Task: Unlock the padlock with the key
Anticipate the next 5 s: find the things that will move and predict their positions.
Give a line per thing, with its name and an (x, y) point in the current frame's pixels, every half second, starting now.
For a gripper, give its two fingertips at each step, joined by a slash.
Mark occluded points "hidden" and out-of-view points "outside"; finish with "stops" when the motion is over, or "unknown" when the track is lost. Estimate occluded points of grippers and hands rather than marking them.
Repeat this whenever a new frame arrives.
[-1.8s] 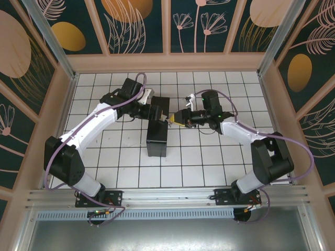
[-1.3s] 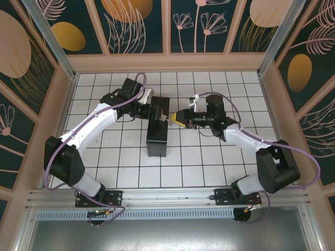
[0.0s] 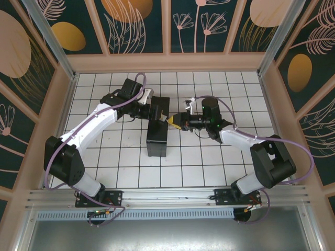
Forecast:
silver key on keyring: (169, 121) (169, 121) (169, 120) (167, 119) (167, 118) (168, 117) (168, 116) (168, 115) stops
robot's right gripper: (169, 121)/(170, 123) (169, 121)/(170, 122) (169, 120)/(169, 120) (167, 118)/(167, 118) (165, 116)/(166, 118) (170, 112)/(173, 115) (169, 112)/(173, 114) (178, 113)/(182, 109) (173, 119)/(176, 112) (168, 120)/(171, 113) (168, 117)/(170, 110)

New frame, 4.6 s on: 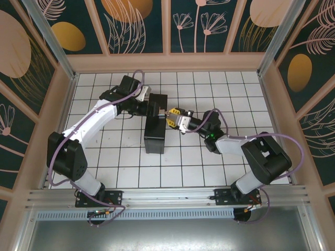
robot's left gripper: (146, 111)/(157, 111) (146, 111)/(158, 111) (146, 111)/(157, 111) (146, 111)/(157, 111) (146, 111)/(157, 111) (146, 111)/(157, 111) (146, 111)/(157, 111) (147, 108)/(157, 109) (147, 107)/(157, 107) (147, 106)/(157, 107) (146, 102)/(157, 102)
robot's right gripper: (167, 119)/(170, 111) (168, 117)/(170, 110) (167, 115)/(168, 109) (166, 114)/(168, 109) (166, 113)/(167, 110) (166, 112)/(166, 111) (166, 113)/(166, 113) (165, 111)/(165, 111) (168, 107)/(168, 107) stops

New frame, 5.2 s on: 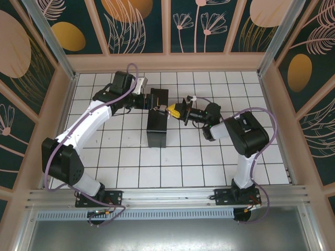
silver key on keyring: (169, 110) (170, 112) (170, 113) (170, 113) (168, 115) (168, 118) (167, 117) (167, 116) (168, 115) (172, 114) (172, 114)
robot's left gripper: (145, 101)/(156, 102) (145, 101)/(156, 102) (144, 102)/(156, 102) (141, 107)/(152, 107) (139, 113)/(151, 113) (139, 115)/(151, 115) (142, 119)/(154, 119) (142, 118)/(152, 119) (140, 117)/(150, 118) (141, 116)/(150, 116) (140, 114)/(149, 114)
robot's right gripper: (169, 108)/(169, 108) (170, 109)/(170, 110) (178, 104)/(177, 109) (163, 93)/(169, 90) (163, 108)/(170, 101) (161, 110)/(168, 102) (158, 113)/(164, 104) (159, 113)/(164, 107) (161, 112)/(164, 108) (167, 112)/(169, 108) (166, 108)/(170, 107)

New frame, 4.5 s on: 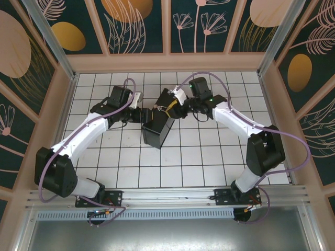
robot's right gripper: (167, 112)/(170, 108) (166, 108)/(170, 107) (170, 108)/(177, 103) (167, 120)/(171, 110) (168, 118)/(170, 109) (168, 117)/(170, 109) (169, 116)/(171, 107) (168, 115)/(170, 109) (168, 115)/(170, 109) (164, 113)/(167, 105) (166, 114)/(169, 104)

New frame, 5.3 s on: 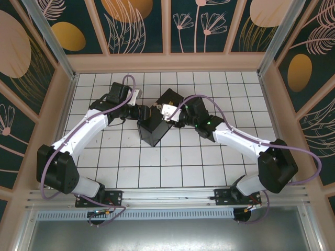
black box with painted cover: (160, 118) (159, 117) (159, 117) (158, 116) (157, 114) (157, 114) (157, 114) (157, 114) (157, 113) (157, 113) (152, 112)
small brass padlock: (165, 109) (165, 109) (164, 108) (164, 107) (162, 105) (162, 105) (162, 105) (162, 105) (163, 105) (163, 105) (159, 105)
silver key on keyring: (172, 112) (172, 112) (171, 112) (171, 111) (170, 109) (170, 108) (170, 108) (169, 108) (169, 109) (169, 109) (163, 111)
robot's left gripper: (138, 113)/(148, 113) (138, 112)/(148, 113) (138, 113)/(148, 113) (138, 112)/(148, 113) (138, 112)/(148, 113) (132, 107)/(144, 108) (133, 119)/(146, 120) (133, 120)/(146, 120) (133, 119)/(145, 119) (133, 109)/(145, 110) (137, 89)/(150, 91)
robot's right gripper: (166, 116)/(169, 107) (167, 116)/(169, 106) (167, 115)/(169, 109) (168, 110)/(169, 107) (169, 108)/(172, 103) (164, 104)/(168, 95) (164, 110)/(167, 102) (161, 108)/(163, 102) (160, 105)/(162, 102) (165, 102)/(167, 104) (161, 101)/(161, 104)

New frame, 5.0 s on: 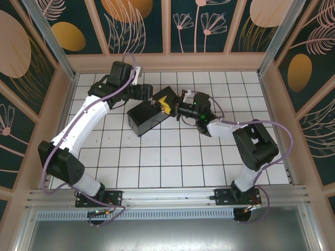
black box with painted cover: (152, 112) (159, 117) (161, 117) (153, 110) (145, 109) (144, 110) (142, 109) (141, 108) (141, 109) (138, 113) (133, 118)
small brass padlock: (159, 105) (164, 110) (165, 110) (163, 106) (162, 106) (162, 106) (161, 106) (161, 108) (161, 111) (158, 118) (154, 127)
silver key on keyring: (163, 111) (166, 116) (167, 117) (164, 114) (164, 113) (164, 111) (165, 110) (165, 110) (165, 113) (162, 121) (158, 132)
robot's left gripper: (137, 89)/(150, 91) (134, 101)/(148, 103) (135, 119)/(149, 120) (142, 115)/(152, 116) (149, 119)/(156, 122) (138, 105)/(150, 106) (136, 103)/(146, 104) (137, 102)/(147, 103) (136, 102)/(146, 103) (120, 106)/(135, 105) (111, 115)/(125, 113)
robot's right gripper: (160, 101)/(161, 105) (160, 106)/(159, 110) (171, 109)/(168, 112) (169, 101)/(166, 104) (165, 100)/(163, 103) (166, 105)/(166, 107) (164, 99)/(163, 101) (170, 97)/(169, 102) (171, 93)/(173, 96) (152, 107)/(155, 109) (140, 125)/(143, 127)

